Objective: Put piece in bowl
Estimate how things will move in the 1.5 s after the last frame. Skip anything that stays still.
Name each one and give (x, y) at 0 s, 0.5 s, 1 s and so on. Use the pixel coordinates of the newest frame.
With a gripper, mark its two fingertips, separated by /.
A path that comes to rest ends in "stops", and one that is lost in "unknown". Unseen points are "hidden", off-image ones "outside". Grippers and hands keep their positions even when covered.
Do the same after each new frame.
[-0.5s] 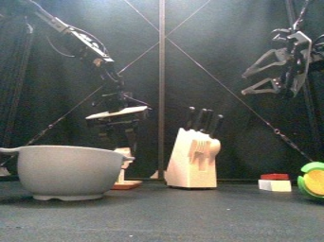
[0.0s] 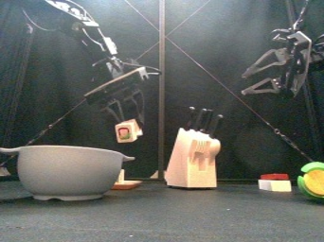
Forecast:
white toy sushi roll piece: (129, 131) (105, 123) (83, 134) (89, 153)
robot's left gripper: (124, 129)/(144, 123) (116, 118)/(131, 102) (96, 134)/(111, 114) (95, 139)/(113, 116)

